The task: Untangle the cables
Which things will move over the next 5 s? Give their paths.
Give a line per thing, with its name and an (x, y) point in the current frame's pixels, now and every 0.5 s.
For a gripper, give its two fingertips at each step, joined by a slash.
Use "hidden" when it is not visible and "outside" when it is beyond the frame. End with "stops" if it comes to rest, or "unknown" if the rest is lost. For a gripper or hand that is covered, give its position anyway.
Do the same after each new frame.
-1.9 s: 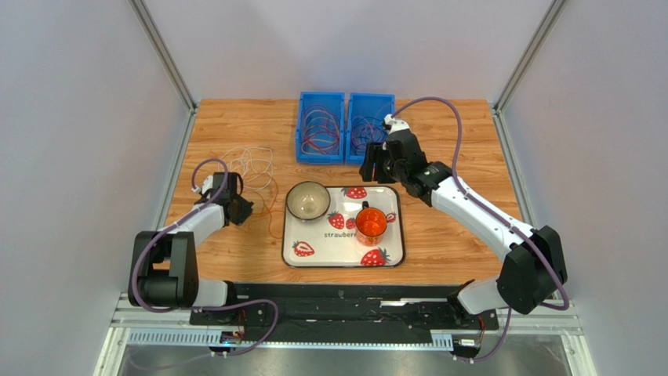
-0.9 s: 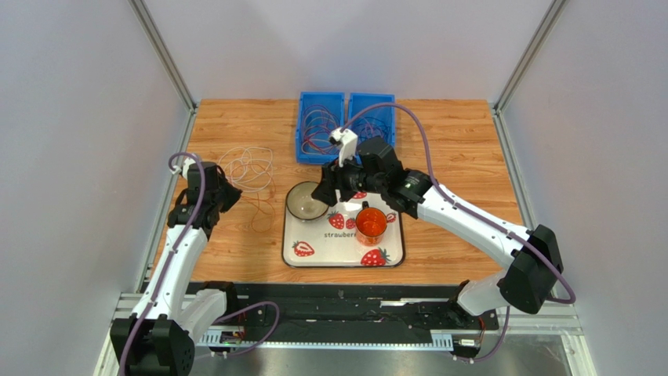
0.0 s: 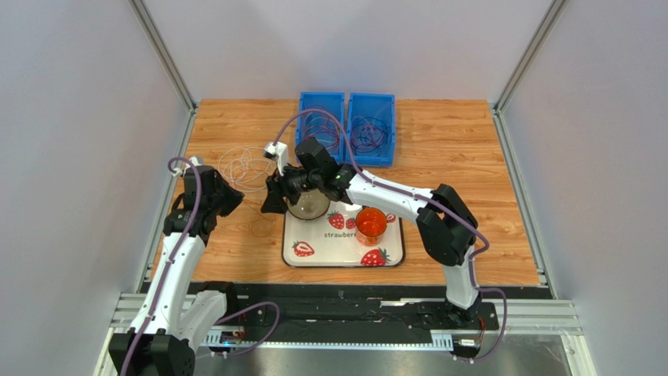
thin red cable: (258, 210) (258, 210) (258, 210) (258, 210) (257, 208) (261, 184) (303, 130) (330, 111) (353, 106) (359, 114) (361, 125)
robot's left gripper: (241, 195)/(241, 195) (242, 195)/(242, 195) (243, 195)/(243, 195) (243, 195)/(243, 195) (231, 201)/(247, 186) (202, 199)/(224, 184) (202, 218)/(227, 209) (210, 223)/(232, 215) stops
robot's right gripper: (261, 210)/(269, 199) (254, 207)/(260, 195) (254, 209)/(259, 200) (256, 207)/(257, 206) (256, 205)/(256, 205) (259, 173)/(259, 173) (288, 124)/(288, 124) (336, 93)/(336, 93) (357, 82)/(357, 82) (360, 96)/(360, 96) (368, 104)/(368, 104)

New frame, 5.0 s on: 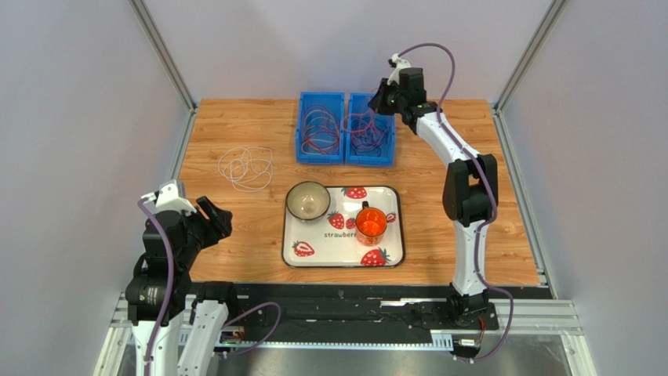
long white cable: (246, 167) (246, 167) (246, 167) (246, 167) (246, 167) (246, 167) (246, 167) (246, 167) (247, 167) (253, 149) (241, 115)
robot's left gripper: (211, 220)/(230, 212) (211, 220)/(229, 212) (211, 220)/(229, 212) (215, 213)/(232, 204) (230, 188)/(244, 179) (239, 161)/(252, 156) (242, 162)/(254, 159) (245, 167)/(253, 165) (248, 165)/(248, 165) (239, 119)/(239, 119) (207, 62)/(207, 62)
robot's right gripper: (371, 104)/(371, 104) (378, 105)/(378, 105) (369, 108)/(382, 109) (376, 115)/(389, 116) (375, 154)/(388, 155) (374, 161)/(386, 162) (369, 165)/(381, 165) (368, 166)/(380, 166) (363, 168)/(375, 168) (349, 168)/(361, 166) (331, 169)/(342, 166)

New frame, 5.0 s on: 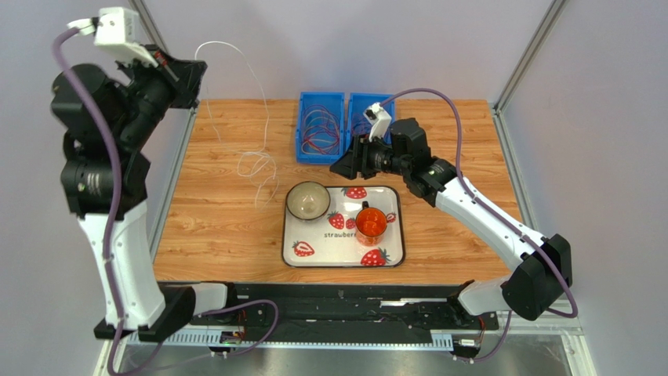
long white cable: (240, 111) (258, 167) (266, 173) (276, 179) (281, 183) (280, 175) (278, 152) (287, 115) (308, 97) (337, 76) (362, 73)
short white cable: (259, 176) (257, 232) stops
robot's left gripper: (204, 62)/(204, 62) (237, 120)/(237, 120) (246, 130)/(246, 130) (262, 140)/(262, 140) (270, 145)/(270, 145) (271, 146)/(271, 146) (253, 161)/(267, 161) (246, 183)/(261, 180) (238, 203)/(253, 200) stops
robot's right gripper: (330, 169)/(341, 166) (305, 180)/(314, 174) (286, 175)/(296, 167) (276, 141)/(286, 127) (272, 142)/(279, 131) (276, 140)/(276, 140) (271, 103)/(271, 103) (287, 39)/(287, 39) (313, 17)/(313, 17) outside outside

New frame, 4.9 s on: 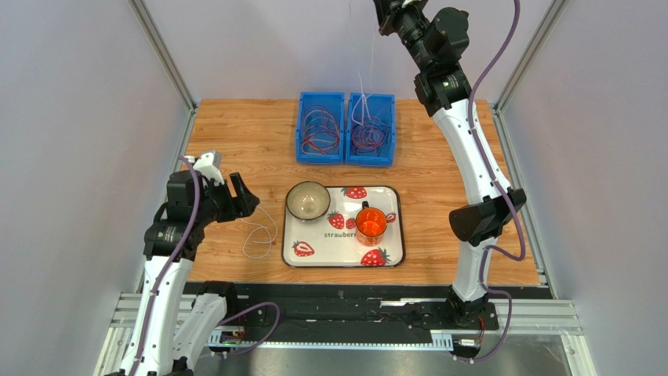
long white cable: (362, 73) (363, 76) (366, 76) (369, 76) (369, 83) (367, 98) (367, 108) (367, 118) (371, 126) (363, 121) (363, 124)
robot's right gripper: outside (381, 2)/(381, 2) outside (391, 2)/(391, 2) (385, 23)/(385, 23) (380, 46)/(380, 46) (377, 71)/(377, 71) (384, 93)/(384, 93) (396, 105)/(396, 105) (373, 103)/(373, 103) (376, 110)/(376, 110)

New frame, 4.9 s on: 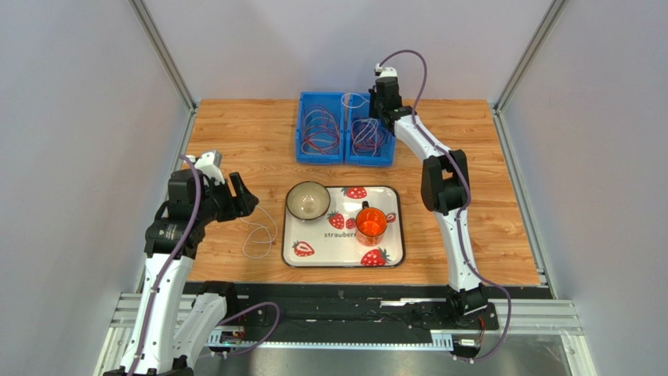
long white cable: (362, 124) (366, 125) (369, 127) (371, 130) (373, 131) (373, 132) (374, 133) (379, 133) (380, 132) (376, 134) (371, 135)
blue plastic bin: (371, 129) (372, 129) (375, 130) (376, 131) (377, 131) (377, 131) (379, 132) (384, 133) (384, 133) (380, 133) (377, 132)
robot's right gripper: (376, 109)/(376, 109) (384, 117)/(384, 117) (382, 118)/(392, 118) (366, 99)/(382, 100) (353, 95)/(357, 95) (351, 103)/(353, 103) (356, 110)/(357, 110) (363, 109)/(364, 109) (376, 104)/(377, 104) (374, 119)/(375, 119) (358, 123)/(358, 123)

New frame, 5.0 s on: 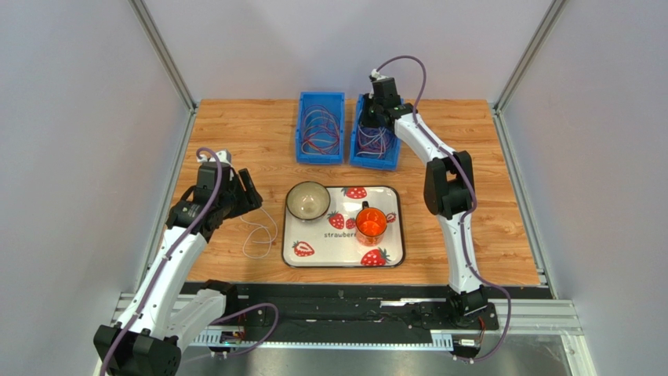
short white cable: (259, 230) (259, 230) (259, 230) (259, 230) (259, 230) (258, 221) (256, 200) (253, 179) (267, 153) (299, 126) (315, 111)
robot's left gripper: (242, 206)/(261, 199) (237, 210)/(255, 201) (230, 207)/(245, 198) (234, 212)/(247, 205) (236, 216)/(246, 211) (242, 214)/(242, 214) (240, 196)/(240, 196) (231, 165)/(231, 165) (245, 129)/(245, 129) (277, 106)/(277, 106) (298, 88)/(298, 88)
robot's right gripper: (359, 123)/(360, 123) (363, 128)/(363, 128) (372, 134)/(381, 135) (372, 147)/(380, 148) (372, 148)/(380, 149) (373, 149)/(380, 150) (375, 143)/(382, 144) (377, 144)/(384, 145) (380, 153)/(386, 154) (385, 160)/(393, 161) (389, 167)/(397, 168)

